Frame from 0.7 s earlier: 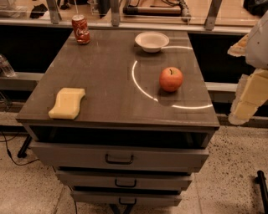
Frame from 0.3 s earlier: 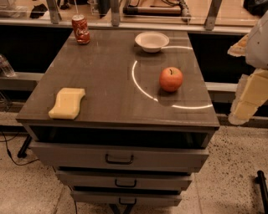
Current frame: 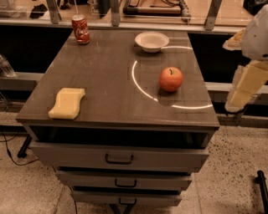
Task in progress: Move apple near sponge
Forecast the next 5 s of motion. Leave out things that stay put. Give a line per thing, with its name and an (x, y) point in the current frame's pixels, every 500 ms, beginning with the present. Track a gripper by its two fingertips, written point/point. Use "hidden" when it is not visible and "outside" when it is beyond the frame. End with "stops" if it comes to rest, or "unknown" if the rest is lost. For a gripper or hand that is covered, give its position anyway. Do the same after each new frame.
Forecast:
red apple: (171, 79) (171, 79) (171, 79) (171, 79) (171, 80) (170, 81) (168, 78) (166, 72) (164, 67) (146, 71) (110, 74)
robot gripper: (224, 46)/(230, 109) (199, 40)/(208, 89) (183, 43)/(190, 86) (181, 52)/(188, 91) (175, 60)/(182, 93) (167, 68)/(175, 93) (163, 67)/(171, 89) (160, 61)/(169, 83) (157, 56)/(166, 77) (139, 59)/(148, 81) (103, 62)/(112, 84)

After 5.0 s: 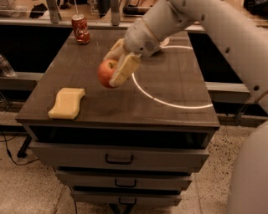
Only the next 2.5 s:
red apple: (110, 74) (101, 79) (93, 83) (86, 88) (87, 87) (87, 90)
robot gripper: (103, 62)/(112, 84) (95, 67)/(103, 89) (86, 72)/(94, 94) (80, 76)/(88, 99) (82, 76)/(88, 99) (85, 67)/(96, 108)

